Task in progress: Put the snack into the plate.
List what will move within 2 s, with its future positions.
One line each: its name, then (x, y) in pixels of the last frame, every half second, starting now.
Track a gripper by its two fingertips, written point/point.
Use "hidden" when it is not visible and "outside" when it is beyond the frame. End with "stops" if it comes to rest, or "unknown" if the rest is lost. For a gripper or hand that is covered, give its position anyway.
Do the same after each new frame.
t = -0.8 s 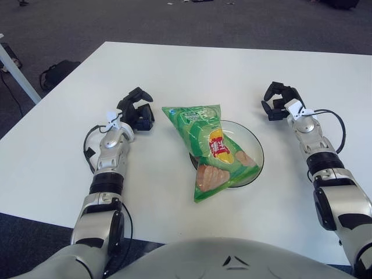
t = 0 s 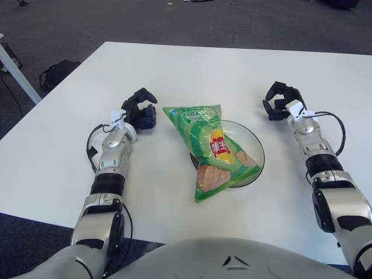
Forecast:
left gripper: (151, 105)/(156, 102) (156, 106)/(161, 104) (158, 107)/(163, 105) (160, 108)/(165, 105) (162, 109)/(167, 105)
right gripper: (264, 101)/(267, 99) (267, 98)/(271, 98) (279, 93)/(282, 95) (287, 98)/(290, 97) (292, 101)/(294, 99)

